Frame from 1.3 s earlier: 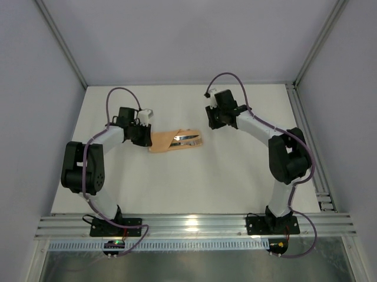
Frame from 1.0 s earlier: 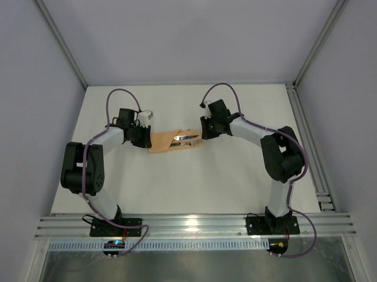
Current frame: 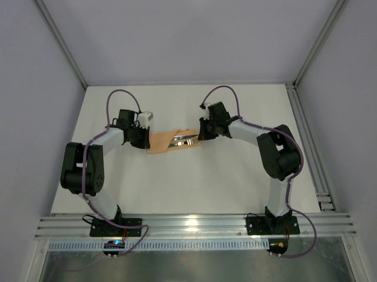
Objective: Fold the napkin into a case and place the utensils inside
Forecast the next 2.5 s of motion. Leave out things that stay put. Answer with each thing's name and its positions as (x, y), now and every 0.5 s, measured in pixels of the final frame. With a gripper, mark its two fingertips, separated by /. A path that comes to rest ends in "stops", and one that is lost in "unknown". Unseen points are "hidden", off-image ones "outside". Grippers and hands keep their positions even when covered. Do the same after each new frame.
robot's left gripper: (149, 147)/(150, 147) (149, 147)/(150, 147) (148, 146)/(150, 147) (141, 140)/(147, 142) (107, 143)/(117, 145) (91, 185)/(108, 187)
robot's right gripper: (199, 139)/(199, 139) (193, 139)/(193, 139) (192, 139)/(195, 139) (200, 131)/(213, 130) (225, 135)/(241, 135) (243, 143)/(261, 146)

